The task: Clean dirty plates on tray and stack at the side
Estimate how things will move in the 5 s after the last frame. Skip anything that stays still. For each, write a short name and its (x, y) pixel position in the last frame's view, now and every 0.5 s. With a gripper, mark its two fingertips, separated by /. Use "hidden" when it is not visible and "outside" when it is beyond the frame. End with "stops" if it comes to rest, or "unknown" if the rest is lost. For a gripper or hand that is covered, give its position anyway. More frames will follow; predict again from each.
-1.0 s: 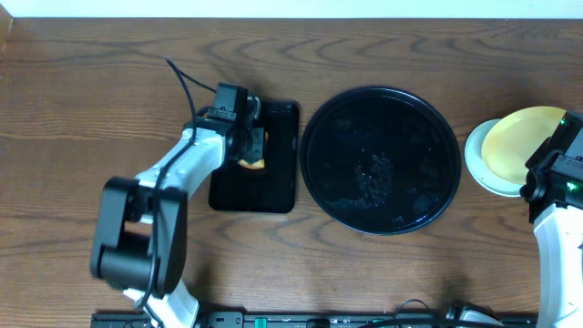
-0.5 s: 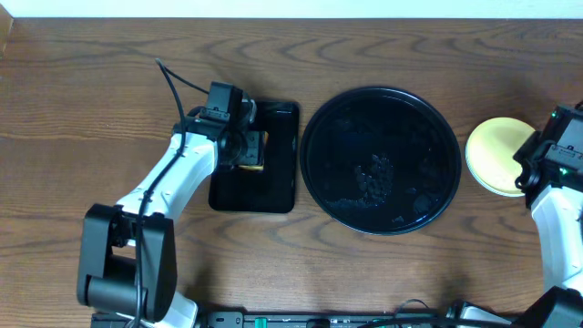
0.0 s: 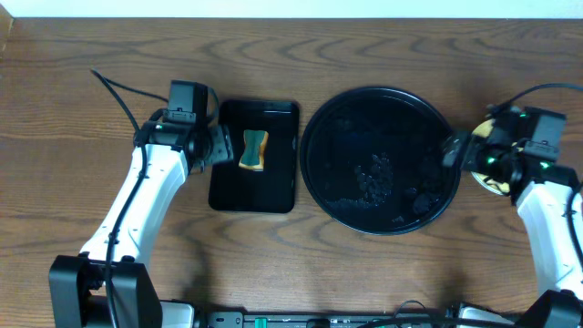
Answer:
robot's left gripper: (194, 155)/(226, 149) (187, 191)/(220, 184) (171, 195)/(210, 187) (170, 196)/(209, 187) (170, 196)/(209, 187) (170, 196)/(209, 187) (170, 196)/(210, 187) (170, 196)/(210, 187) (170, 196)/(210, 187) (162, 201)/(201, 193) (157, 190)/(196, 184)
robot's right gripper: (440, 144)/(480, 156) (416, 183)/(459, 189) (432, 181)/(482, 186) (433, 182)/(483, 188) (436, 183)/(487, 188) (441, 179)/(495, 177) (422, 188)/(471, 186) stops

